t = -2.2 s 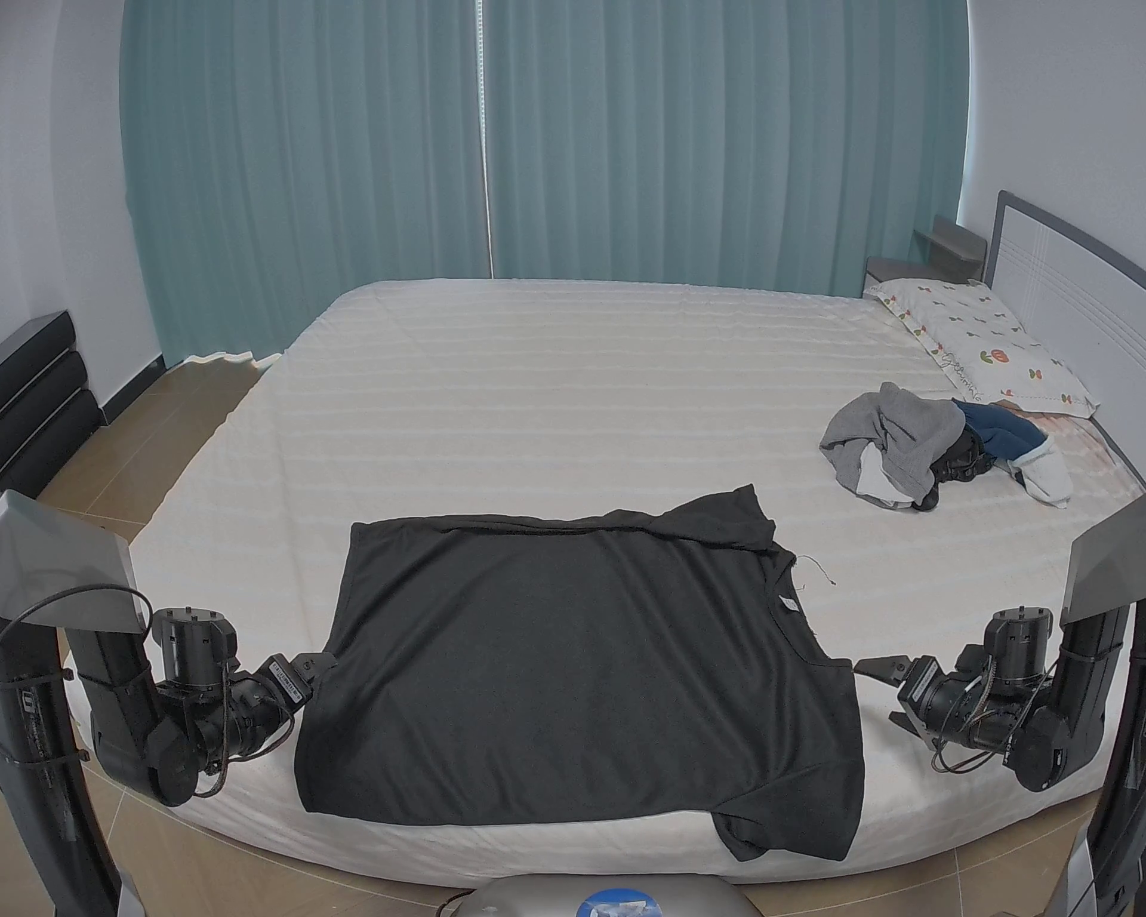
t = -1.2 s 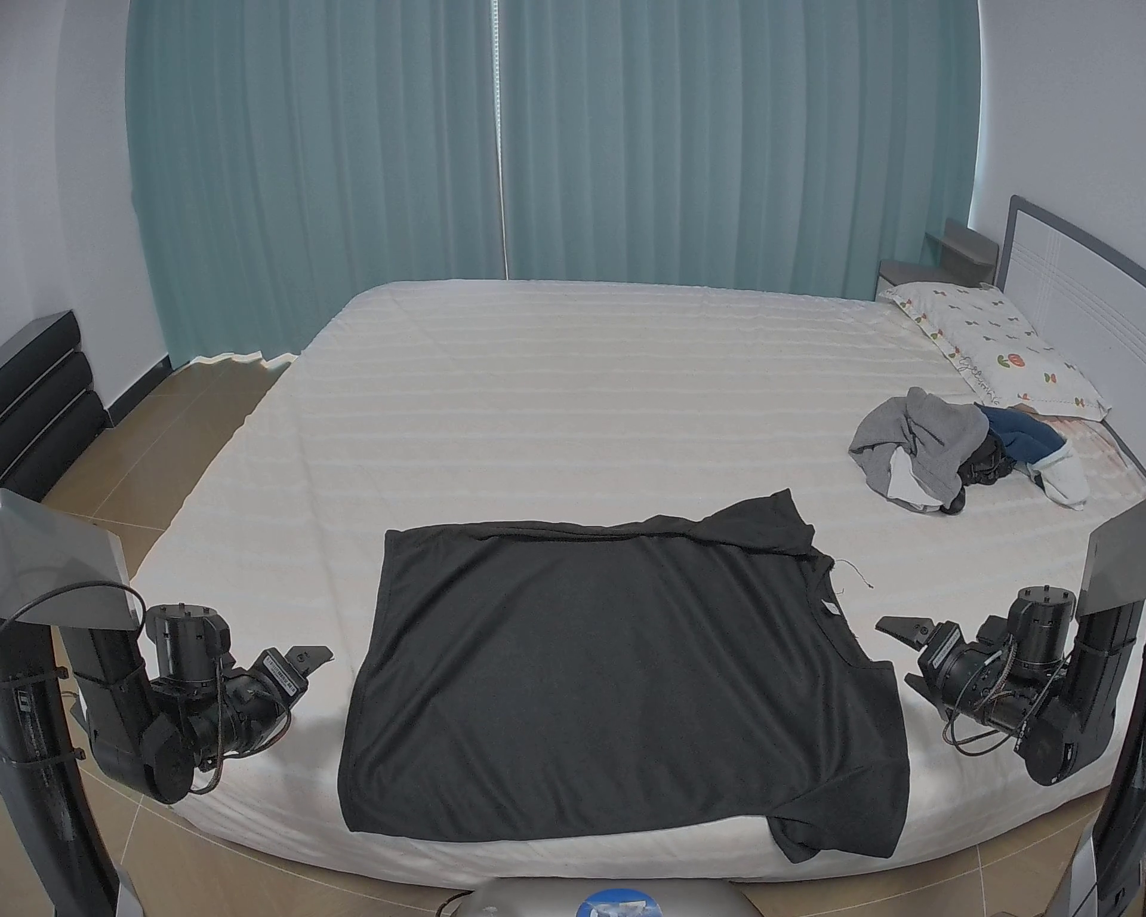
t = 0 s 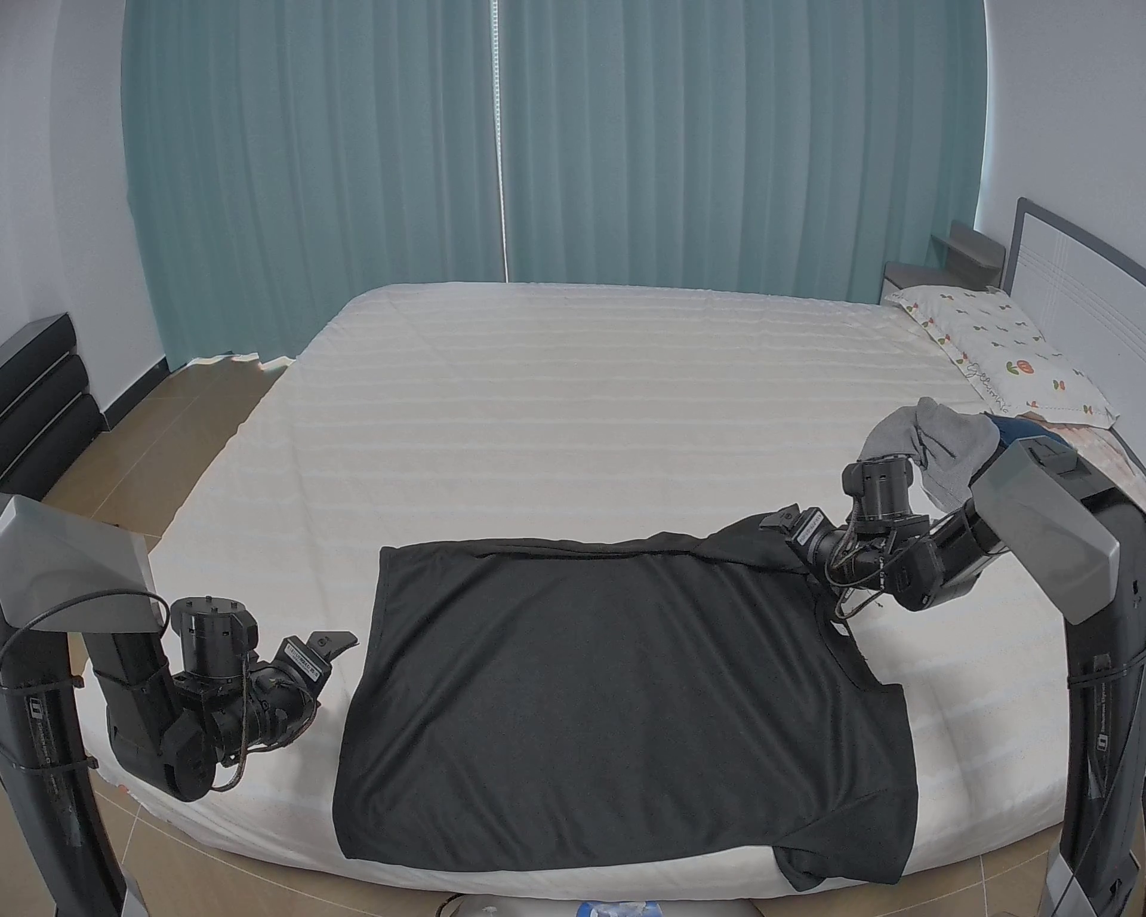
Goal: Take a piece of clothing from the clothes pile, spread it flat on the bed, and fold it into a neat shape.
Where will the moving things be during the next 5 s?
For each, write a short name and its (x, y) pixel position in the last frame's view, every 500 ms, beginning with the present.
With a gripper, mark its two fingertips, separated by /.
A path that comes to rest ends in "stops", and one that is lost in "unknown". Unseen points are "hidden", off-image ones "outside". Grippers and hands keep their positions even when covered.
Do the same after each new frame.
robot's left gripper: (317, 702)/(354, 641) (319, 703)/(355, 643) (319, 704)/(356, 643) (319, 704)/(355, 643) (319, 703)/(355, 642) (321, 658)/(356, 596) (355, 551)/(400, 499) (375, 550)/(423, 506) (384, 558)/(417, 530) (386, 514)/(389, 511) (370, 498)/(373, 496)
robot's right gripper: (767, 518)/(811, 569) (762, 520)/(798, 559) (776, 445)/(778, 448) (760, 470)/(770, 480) (762, 452)/(806, 494) (790, 489)/(831, 534) (805, 486)/(843, 533) (810, 493)/(849, 540) (815, 494)/(853, 540) (814, 491)/(851, 537) (809, 489)/(847, 533)

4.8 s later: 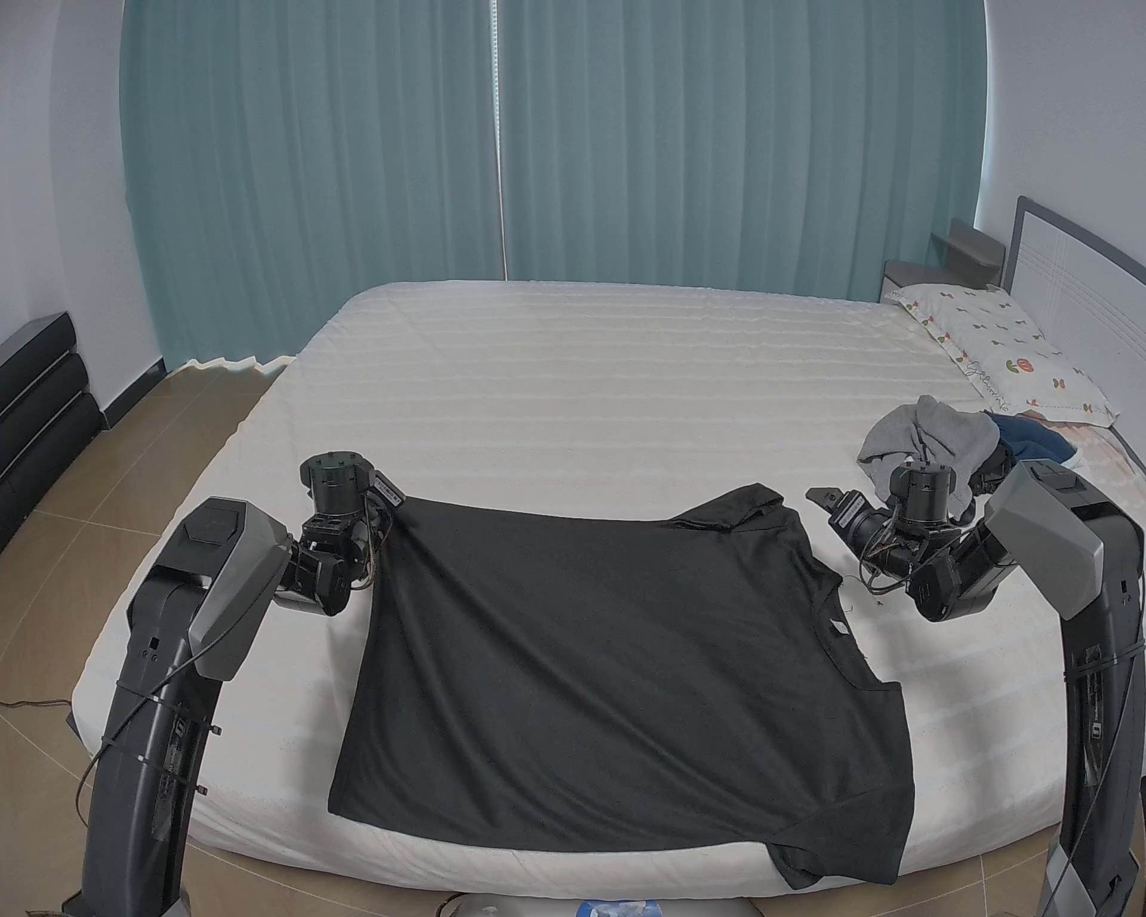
robot's left gripper: (371, 494)/(373, 492) (372, 504)/(375, 501) (375, 509)/(377, 507) (376, 513)/(378, 510) (370, 501)/(372, 499) (372, 503)/(374, 500) (373, 507)/(378, 502) (357, 533)/(400, 489) (346, 544)/(390, 498) (337, 594)/(386, 542) (336, 711)/(382, 655)
robot's right gripper: (813, 488)/(851, 533) (801, 478)/(839, 521) (783, 493)/(827, 531) (802, 514)/(805, 517) (811, 481)/(813, 483) (818, 451)/(820, 453) (816, 466)/(819, 467) (799, 466)/(844, 499) (816, 476)/(861, 515) (843, 549)/(888, 593) (867, 649)/(900, 702)

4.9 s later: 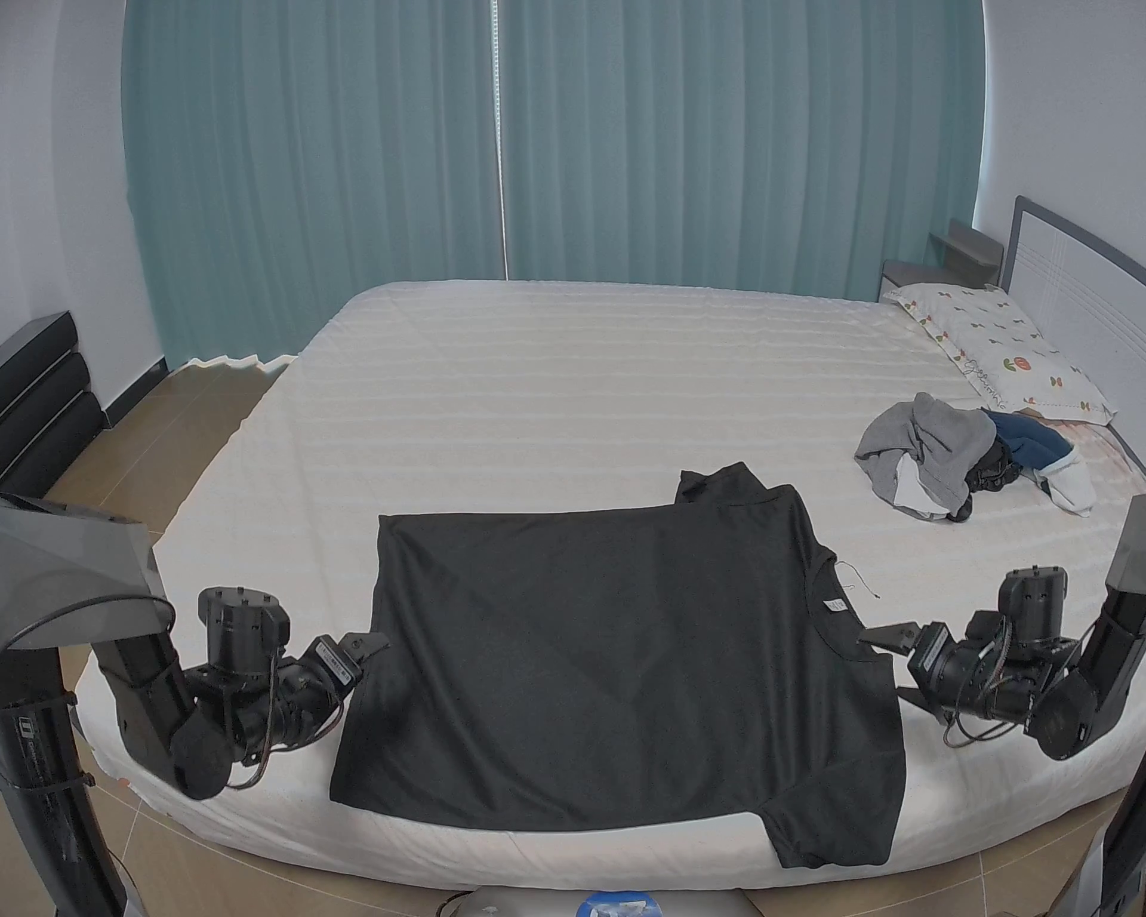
black T-shirt: (625, 664) (626, 655) (626, 645) (627, 638) stops
robot's left gripper: (334, 699)/(382, 644) (335, 743)/(389, 703) (325, 760)/(389, 739) (332, 762)/(393, 742) (350, 774)/(353, 773) (335, 771)/(338, 770) (343, 772)/(346, 771) stops
robot's right gripper: (865, 629)/(900, 682) (870, 669)/(900, 722) (868, 679)/(898, 731) (868, 680)/(898, 732) (869, 682)/(900, 734) (865, 699)/(903, 741) (858, 686)/(897, 724) (865, 693)/(896, 719) (882, 657)/(884, 659) (872, 623)/(909, 658) (868, 696)/(906, 718)

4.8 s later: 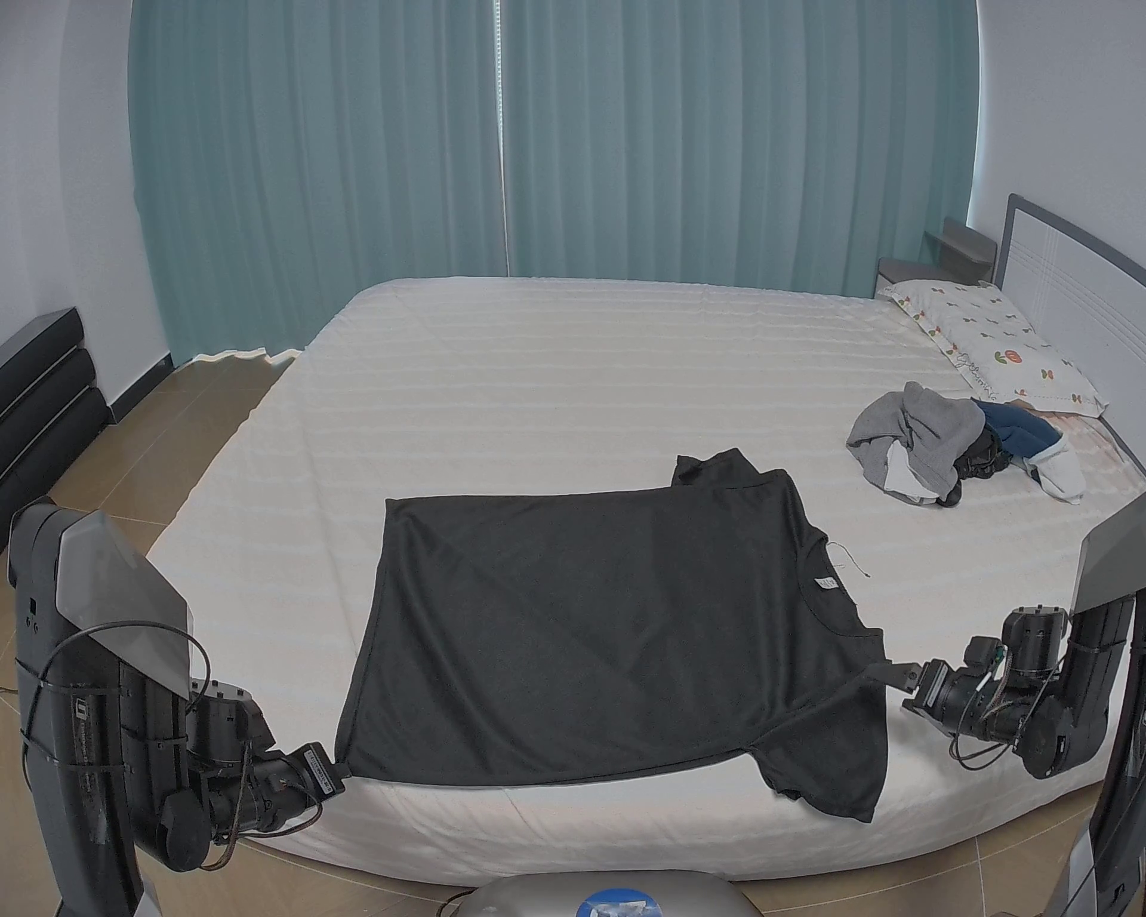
black T-shirt: (623, 634) (623, 634) (623, 634) (625, 636) (627, 640) (627, 650) (627, 667) (629, 676) (633, 680) (634, 666) (630, 639)
robot's left gripper: (344, 774)/(347, 772) (343, 774)/(347, 772) (344, 774)/(347, 773) (344, 774)/(347, 772) (329, 766)/(332, 765) (315, 785)/(319, 784) (298, 803)/(302, 803) (292, 824)/(297, 824) (288, 835)/(293, 835) (291, 721)/(295, 719) (280, 677)/(283, 675)
robot's right gripper: (872, 663)/(908, 694) (858, 730)/(897, 746) (849, 740)/(879, 752) (887, 747)/(889, 748) (898, 771)/(901, 772) (912, 795)/(915, 796) (924, 803)/(927, 803) (934, 819)/(937, 819) (948, 815)/(952, 815) (956, 757)/(958, 758) (958, 683)/(961, 684)

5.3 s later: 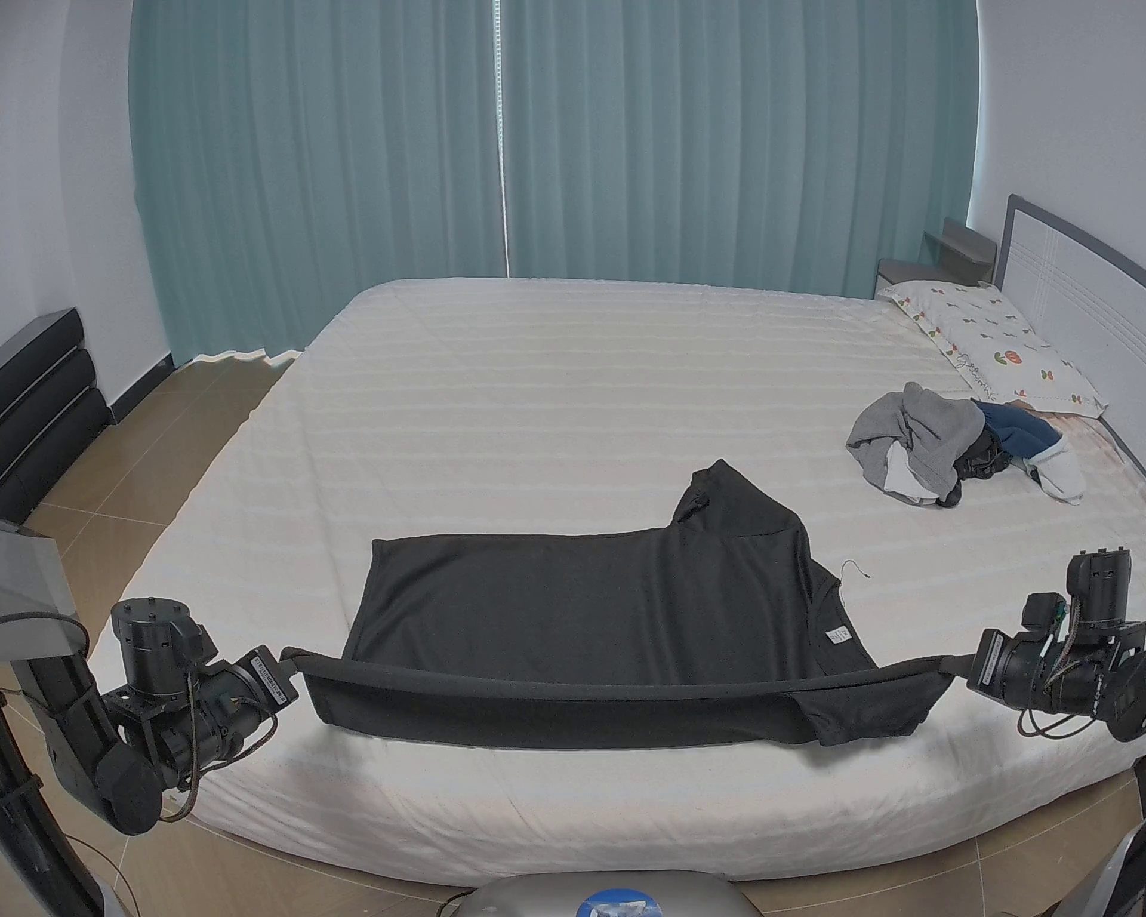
robot's left gripper: (285, 670)/(289, 667) (300, 673)/(303, 671) (285, 719)/(289, 718) (298, 708)/(302, 707) (317, 668)/(321, 666) (331, 664)/(335, 662) (334, 661)/(337, 659) (319, 671)/(366, 643) (313, 675)/(365, 629) (326, 698)/(371, 643) (329, 699)/(374, 645)
robot's right gripper: (948, 657)/(951, 658) (922, 641)/(925, 642) (946, 712)/(949, 713) (944, 708)/(946, 709) (912, 667)/(915, 668) (889, 627)/(892, 629) (891, 620)/(894, 622) (863, 625)/(883, 635) (857, 611)/(895, 664) (831, 633)/(866, 693) (813, 646)/(850, 704)

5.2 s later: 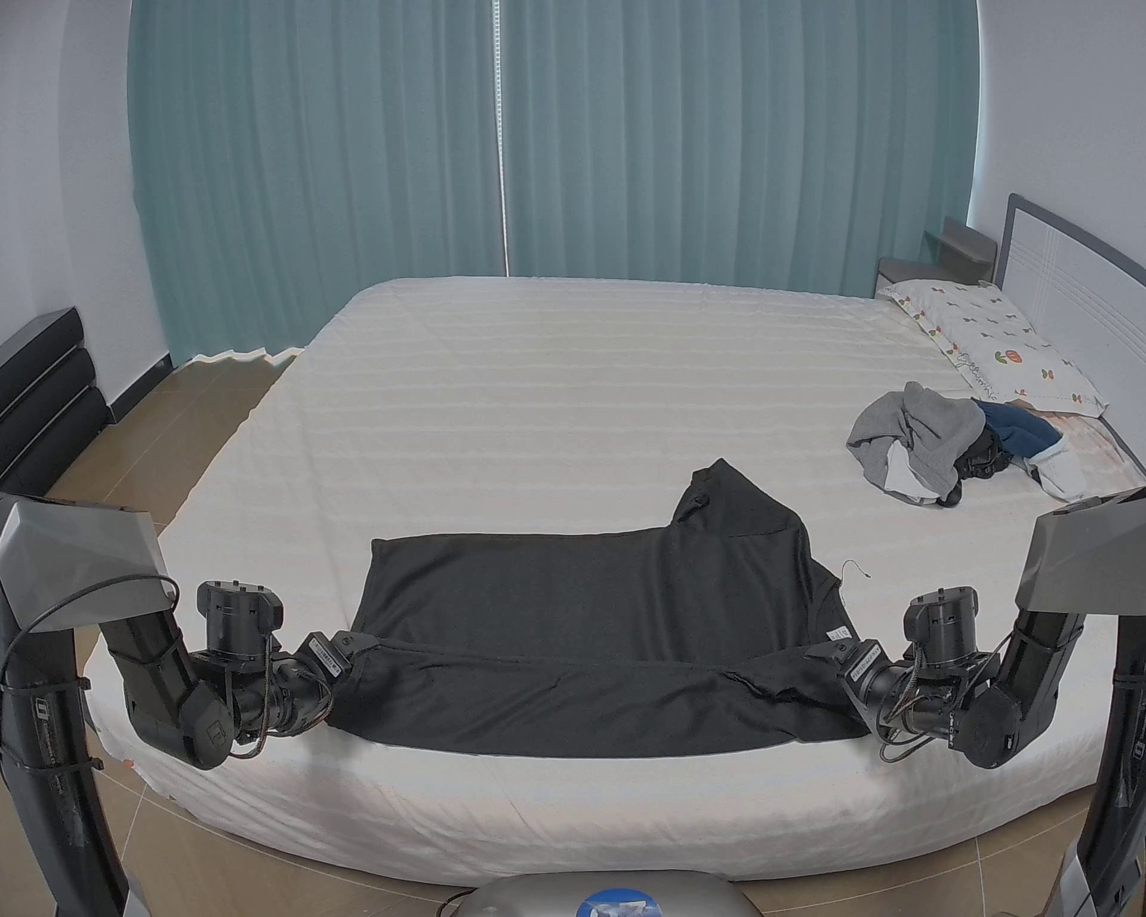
robot's right gripper: (813, 646)/(851, 704) (806, 646)/(844, 705) (802, 646)/(840, 704) (824, 674)/(826, 678) (835, 670)/(837, 673) (830, 699)/(835, 705) (847, 644)/(888, 703) (865, 616)/(899, 678) (844, 619)/(878, 677) (860, 645)/(863, 650) (873, 627)/(875, 630)

